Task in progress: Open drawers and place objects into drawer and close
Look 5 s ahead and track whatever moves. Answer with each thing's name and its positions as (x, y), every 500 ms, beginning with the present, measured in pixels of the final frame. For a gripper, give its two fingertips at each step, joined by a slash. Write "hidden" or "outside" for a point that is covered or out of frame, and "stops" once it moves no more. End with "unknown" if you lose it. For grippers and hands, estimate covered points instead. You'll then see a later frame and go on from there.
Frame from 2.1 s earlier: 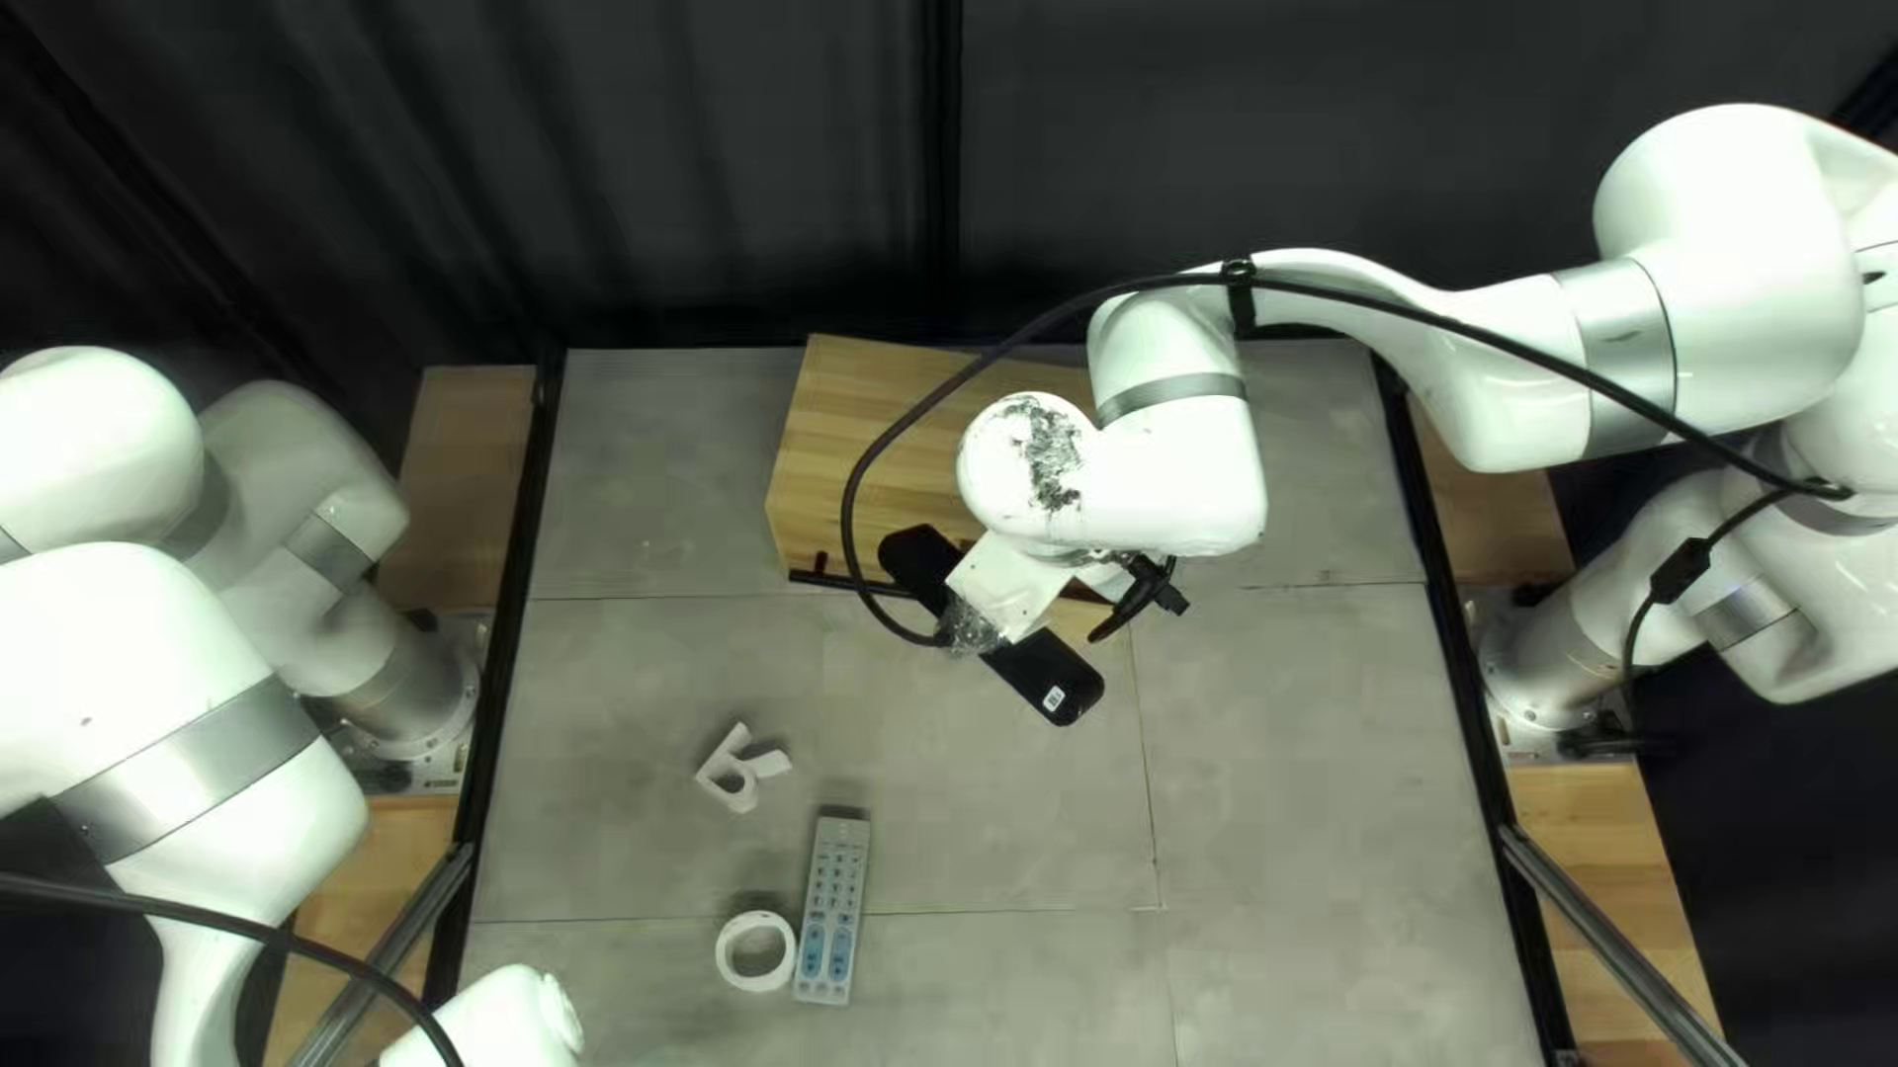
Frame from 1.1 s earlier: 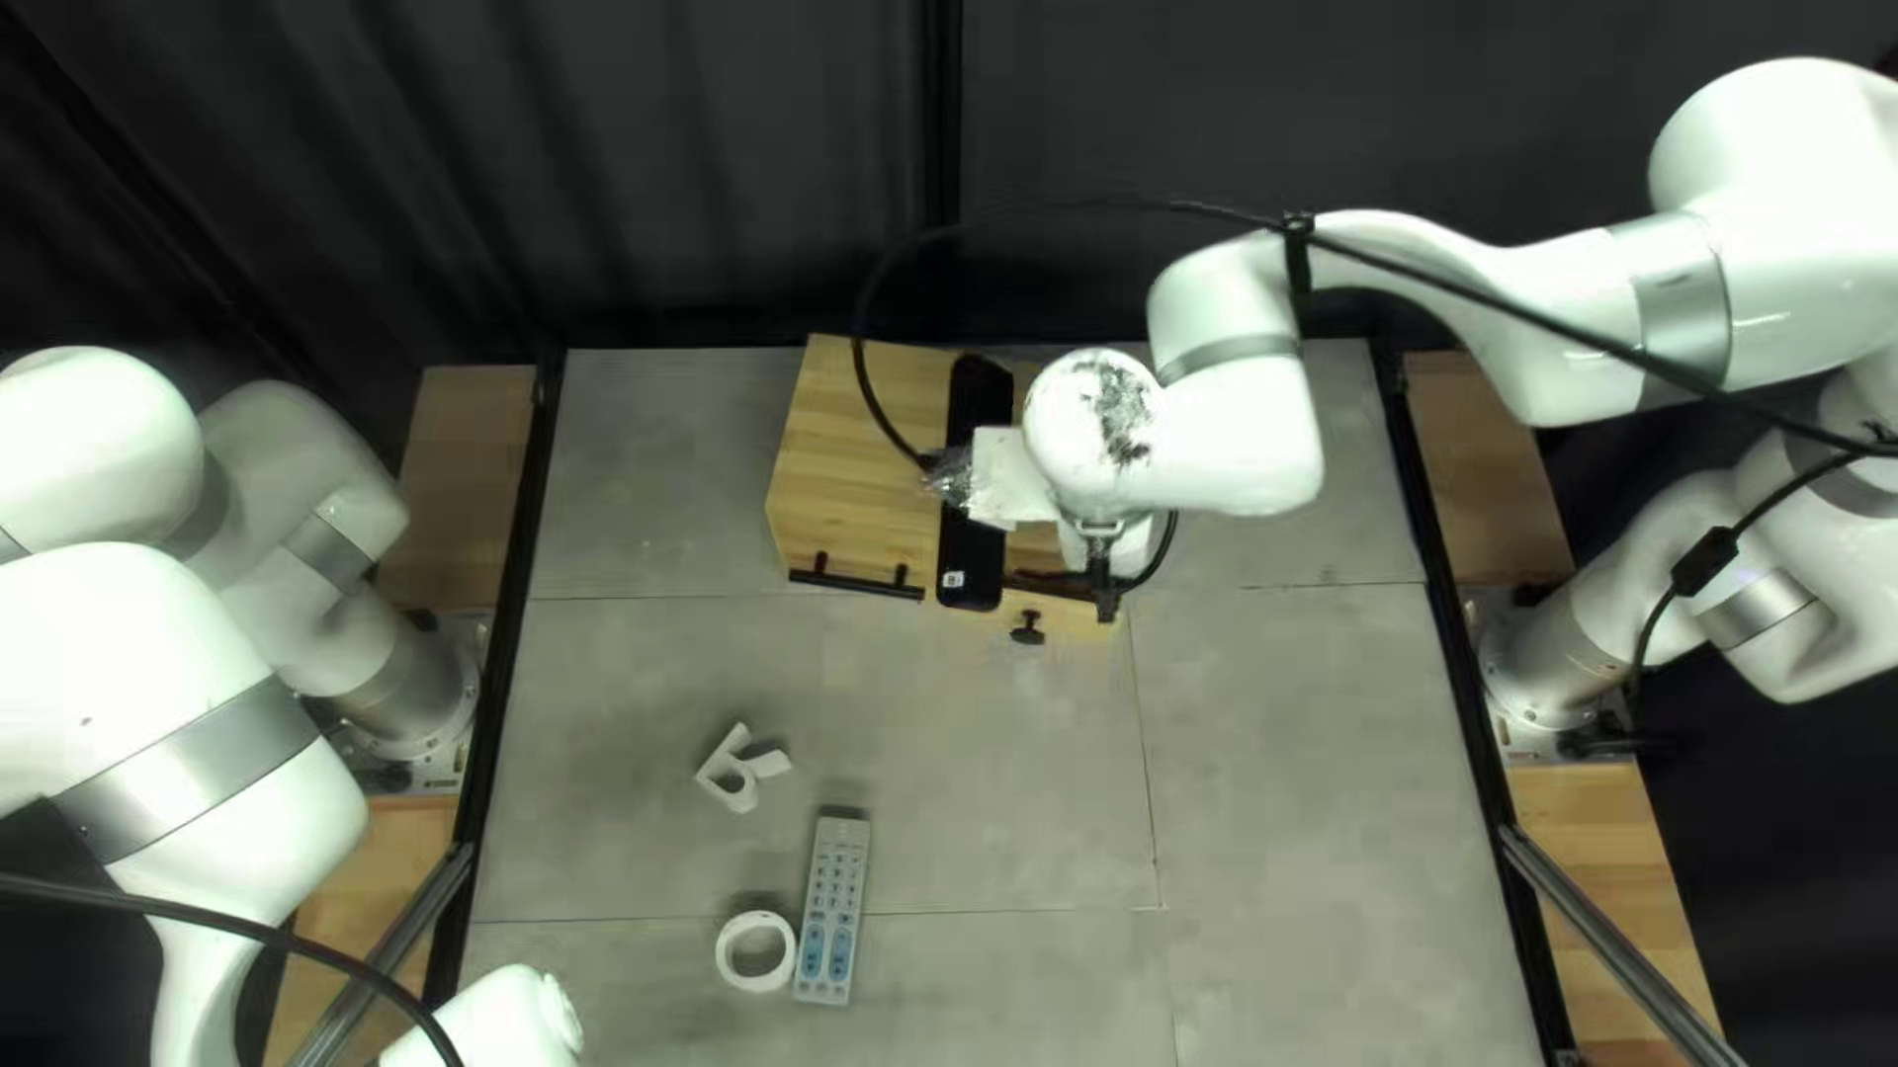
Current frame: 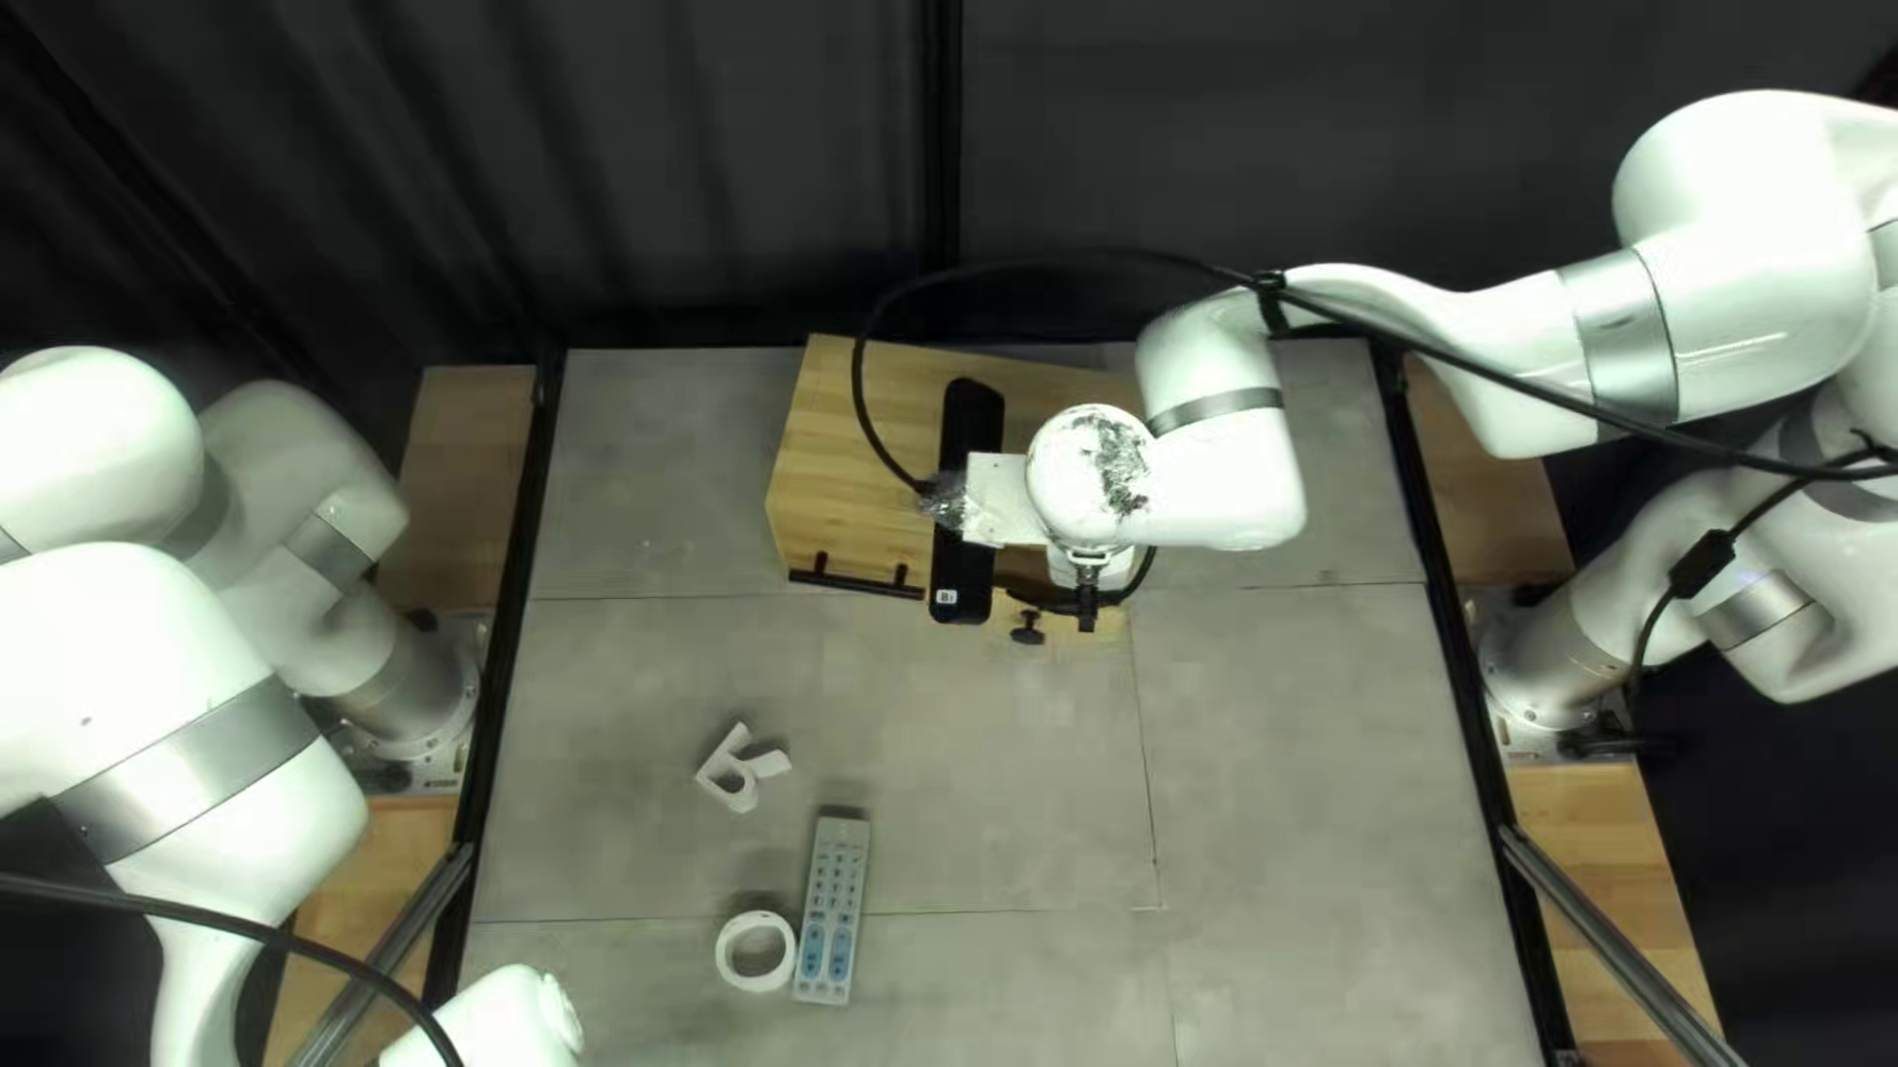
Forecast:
right gripper: (1041, 593)/(1062, 445) (1041, 589)/(1064, 443) (1042, 585)/(1066, 440) (1045, 579)/(1070, 436) (1047, 575)/(1074, 432) (1053, 575)/(1075, 431) (1062, 574)/(1077, 432) (1065, 566)/(1083, 424) (1068, 559)/(1089, 417) stops

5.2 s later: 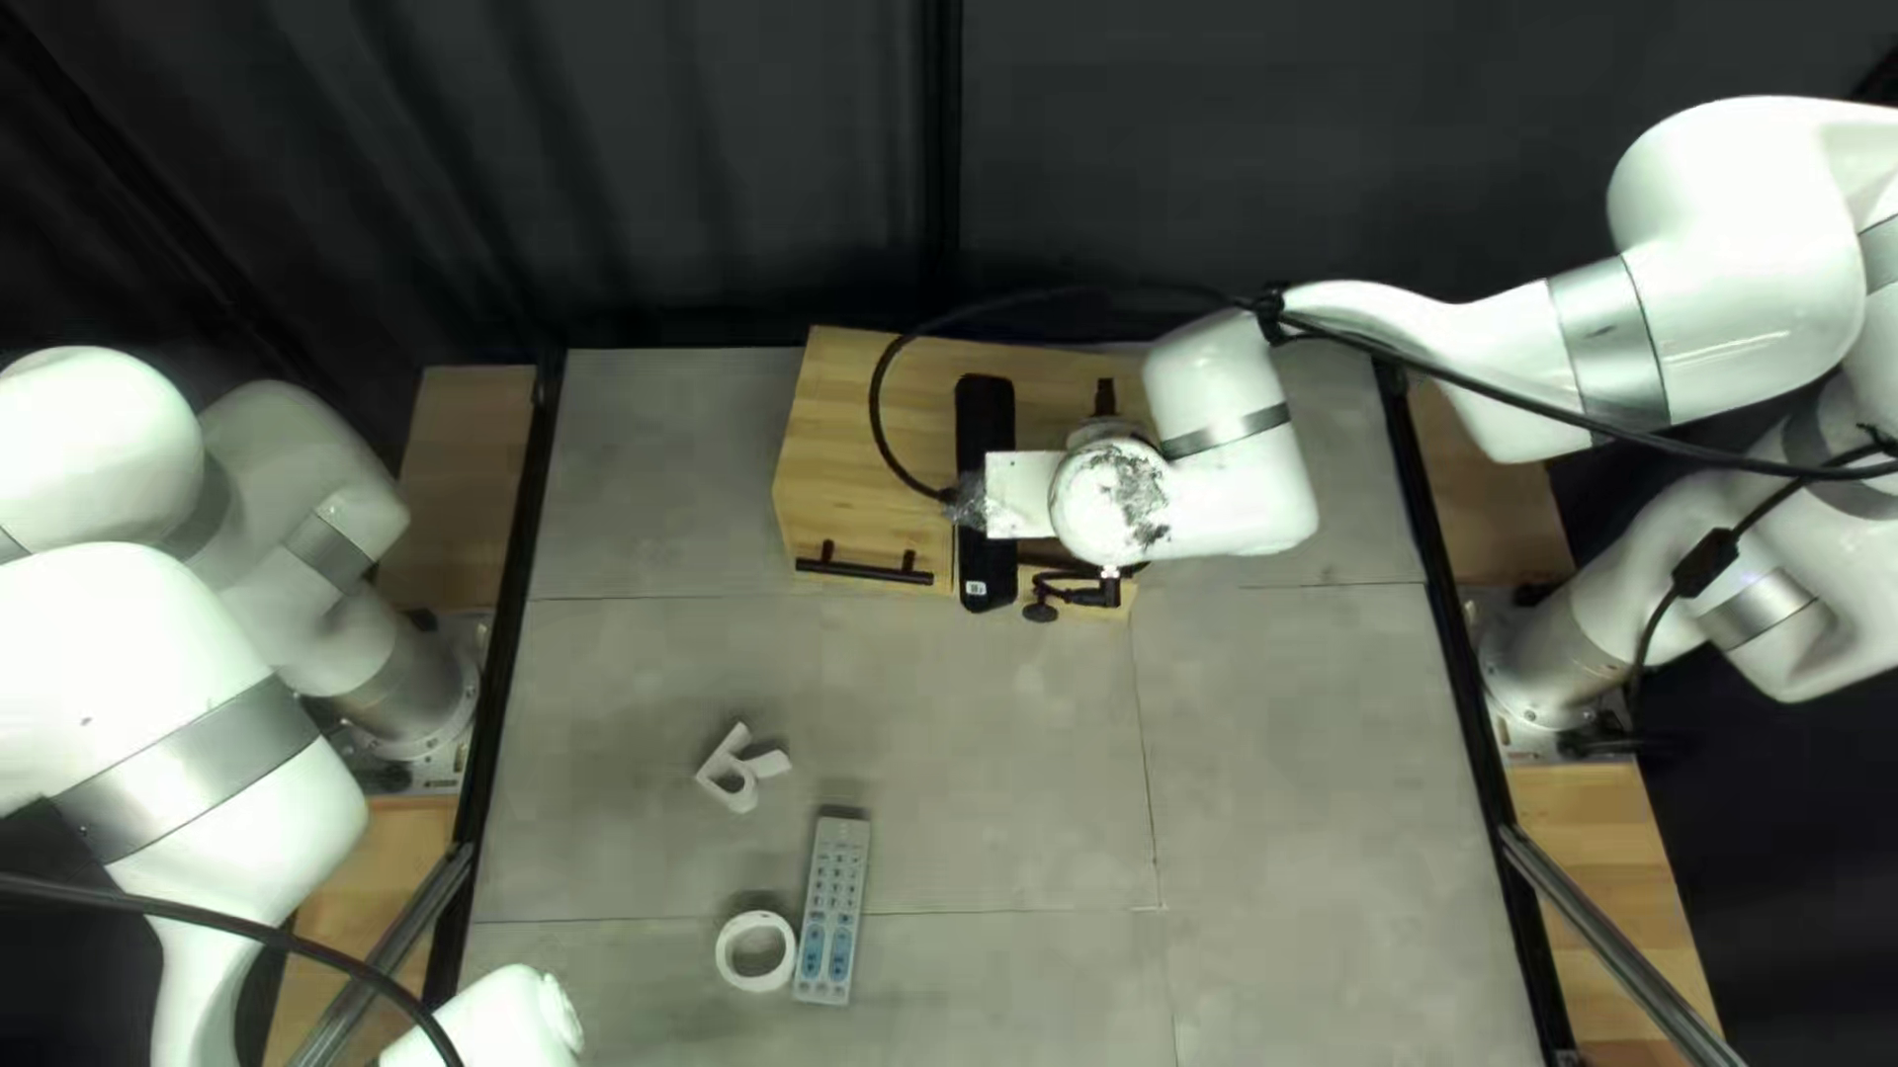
right gripper: (1071, 548)/(1091, 409) (1071, 537)/(1088, 395) (1068, 542)/(1085, 397) (1071, 541)/(1085, 394) (1074, 539)/(1085, 391) (1057, 548)/(1079, 397) (1050, 557)/(1077, 406) (1051, 568)/(1077, 417) (1052, 579)/(1077, 428) (1037, 599)/(1068, 448) (1008, 629)/(1050, 478)

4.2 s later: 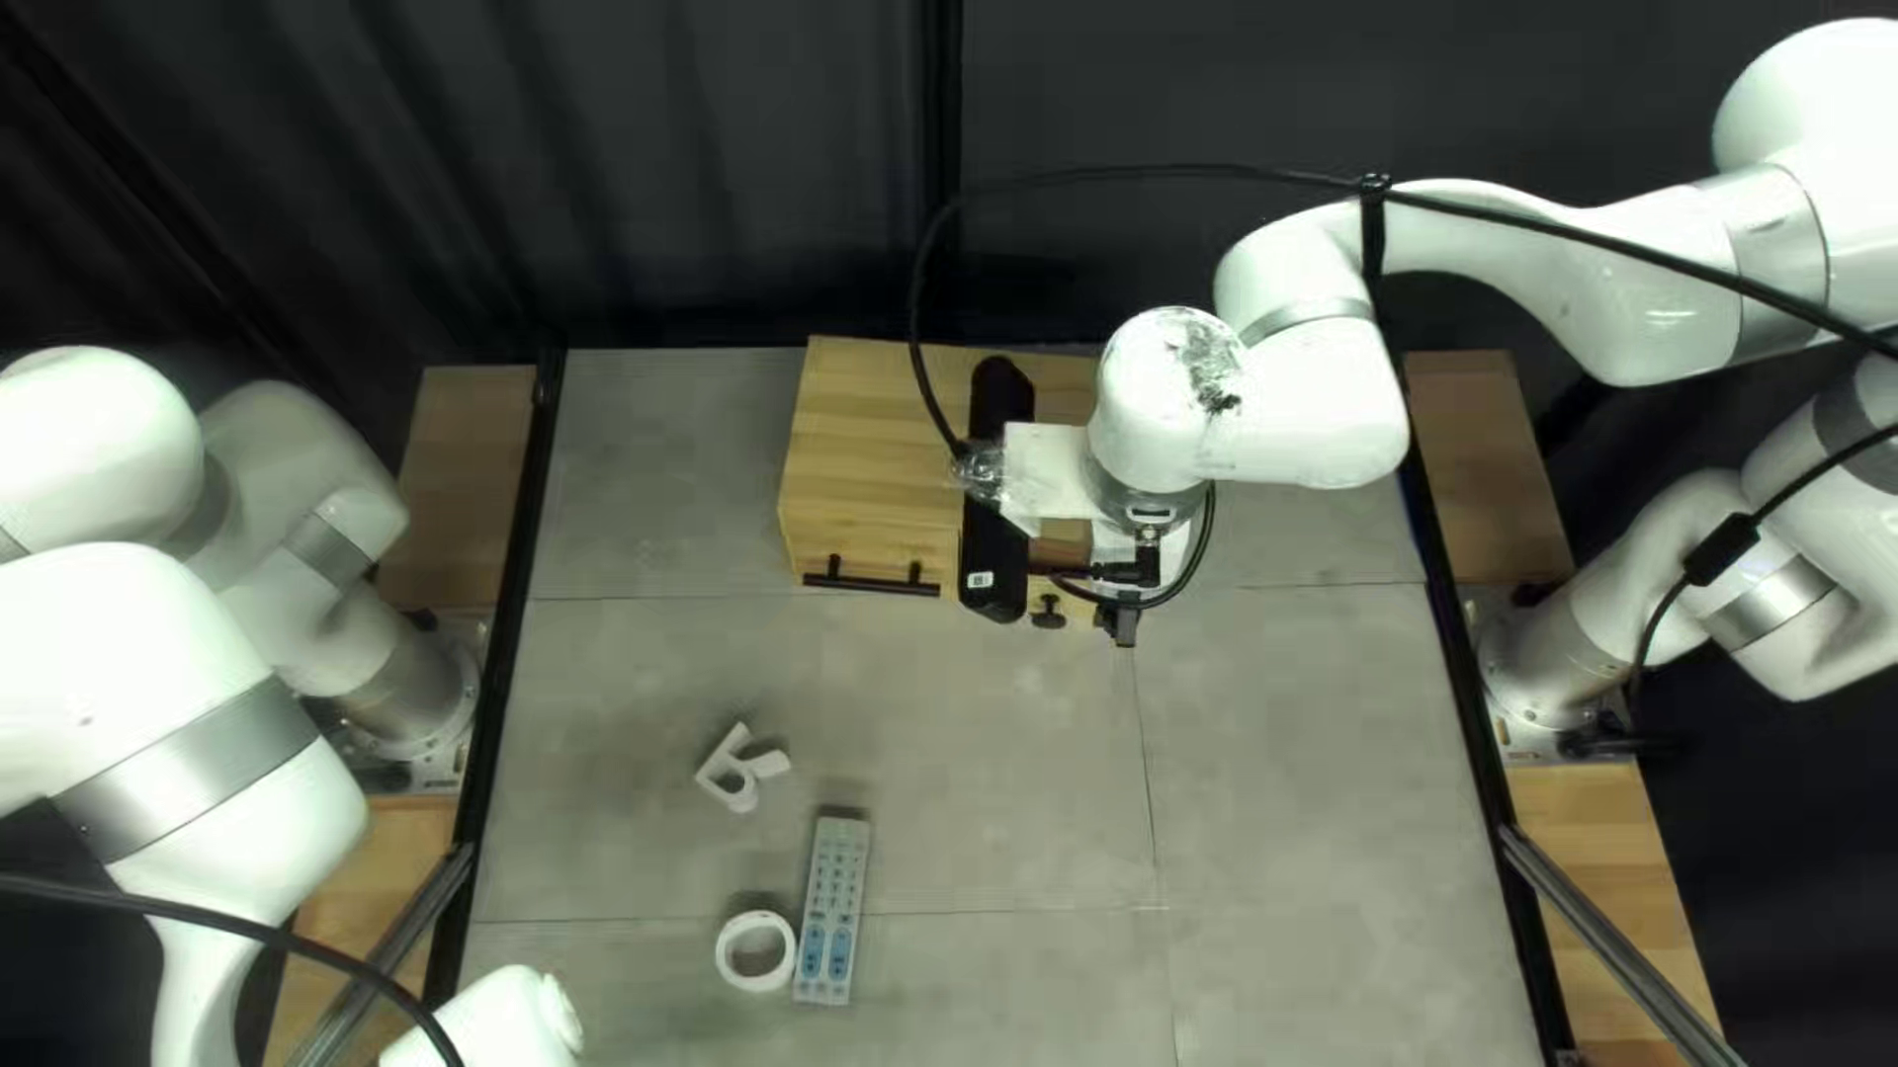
right gripper: (1053, 584)/(1077, 433) (1023, 614)/(1059, 462) (994, 643)/(1042, 492) (985, 646)/(1032, 497) (991, 645)/(1026, 497) (992, 651)/(1022, 504) (991, 657)/(1020, 512) (993, 658)/(1023, 516) (995, 647)/(1024, 520) (996, 636)/(1026, 525) (1001, 623)/(1024, 538)

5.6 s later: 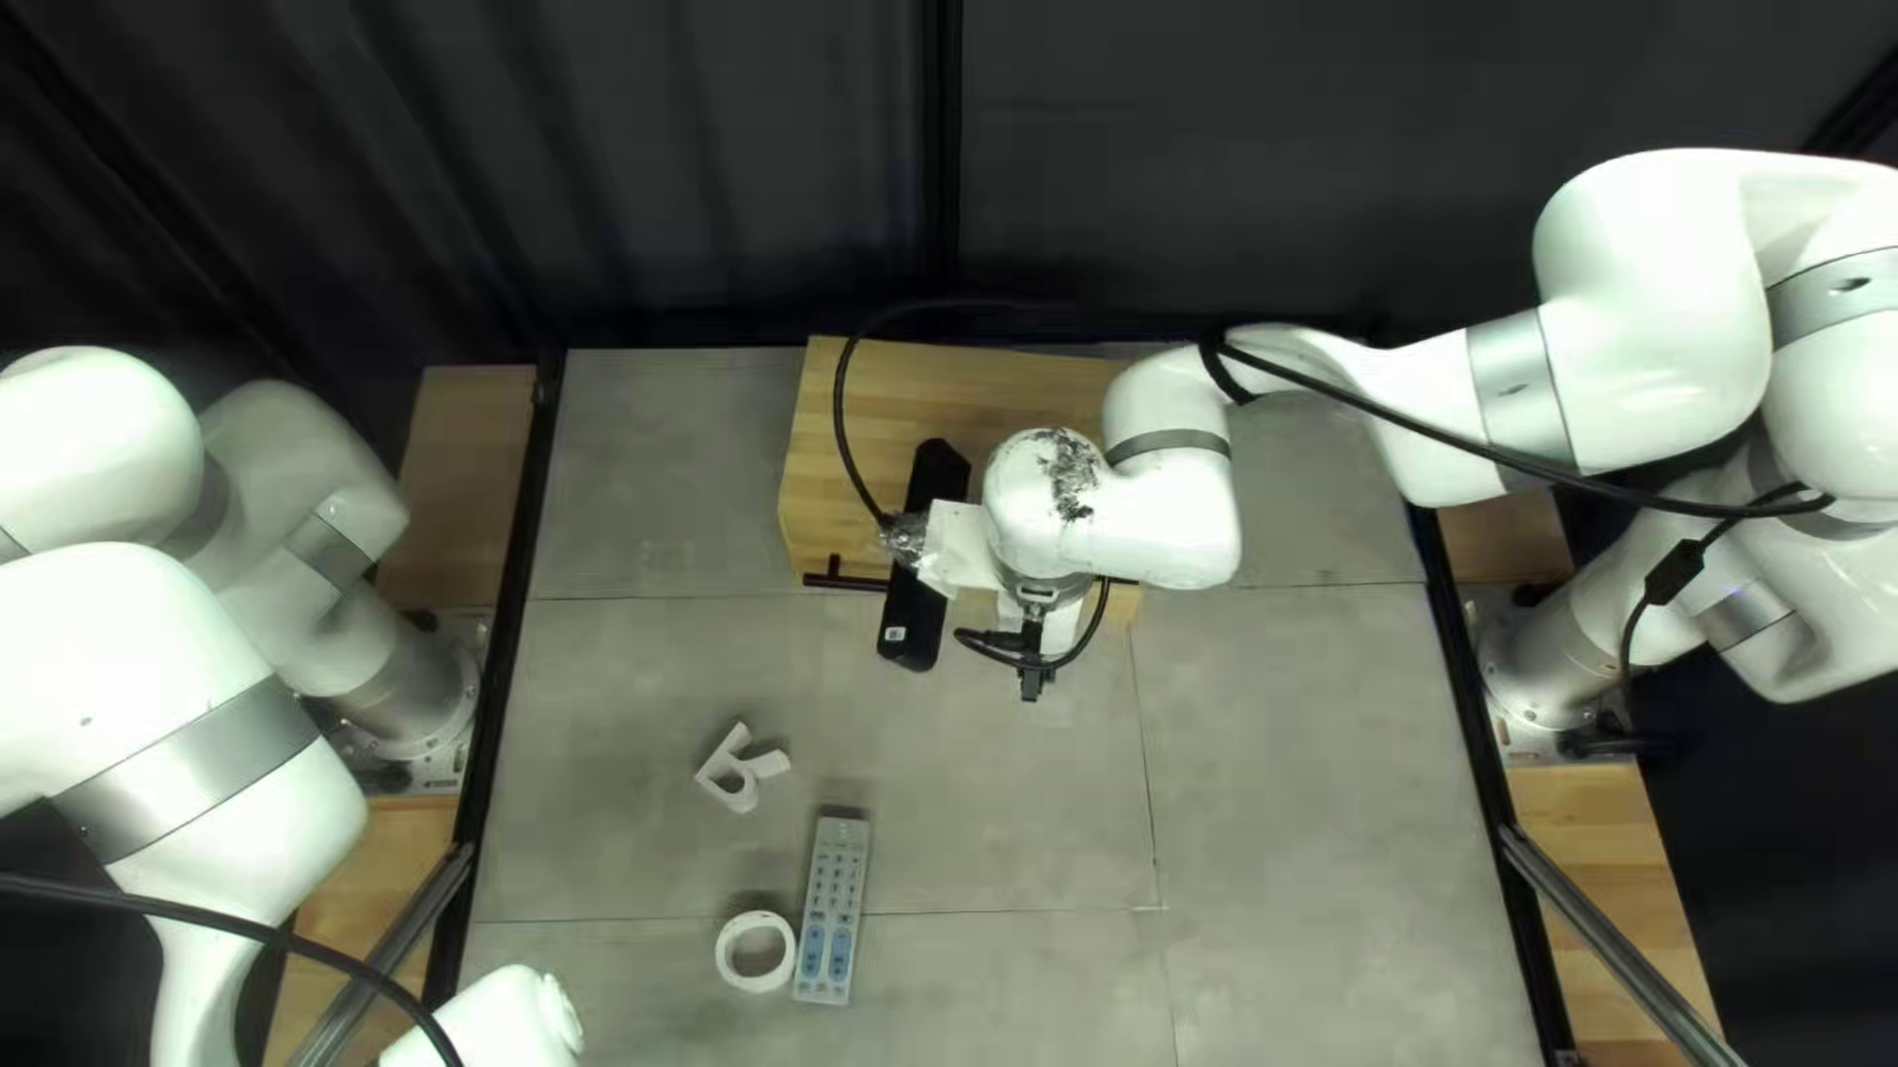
wooden drawer with black knob: (1053, 542) (1053, 546) (1053, 552) (1052, 559) (1051, 568) (1050, 575) stops
right gripper: (1008, 593)/(1014, 569) (1011, 590)/(1014, 575) (1013, 594)/(1016, 579) (1014, 601)/(1016, 586) (1012, 610)/(1015, 595) (1012, 615)/(1015, 600) (1016, 608)/(1019, 593) (1017, 609)/(1020, 594) (1016, 616)/(1019, 601) (1015, 622)/(1018, 608) (1014, 631)/(1017, 616)

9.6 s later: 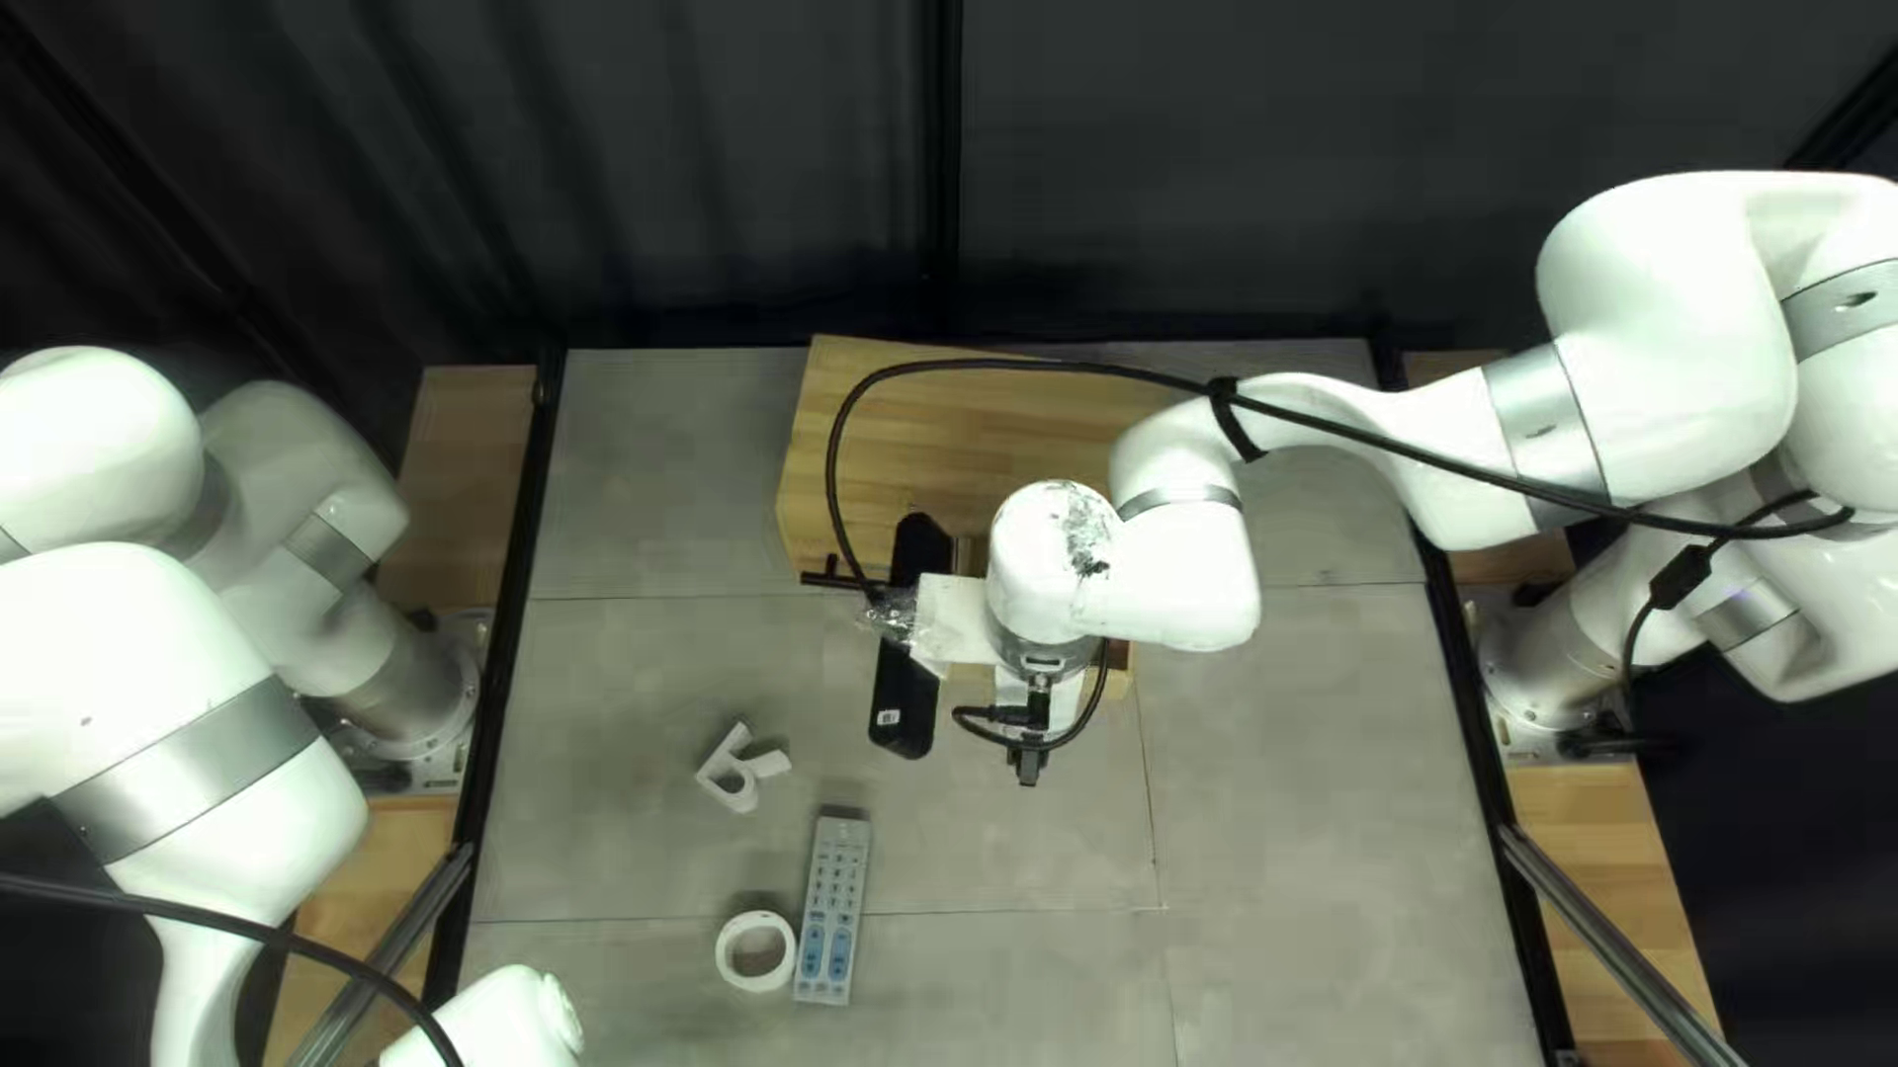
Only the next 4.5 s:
right gripper: (1014, 658)/(1017, 643) (1014, 661)/(1017, 646) (1008, 667)/(1015, 631) (1005, 681)/(1003, 575) (1042, 726)/(1008, 566) (1100, 786)/(1025, 599) (1154, 842)/(1041, 628) stops

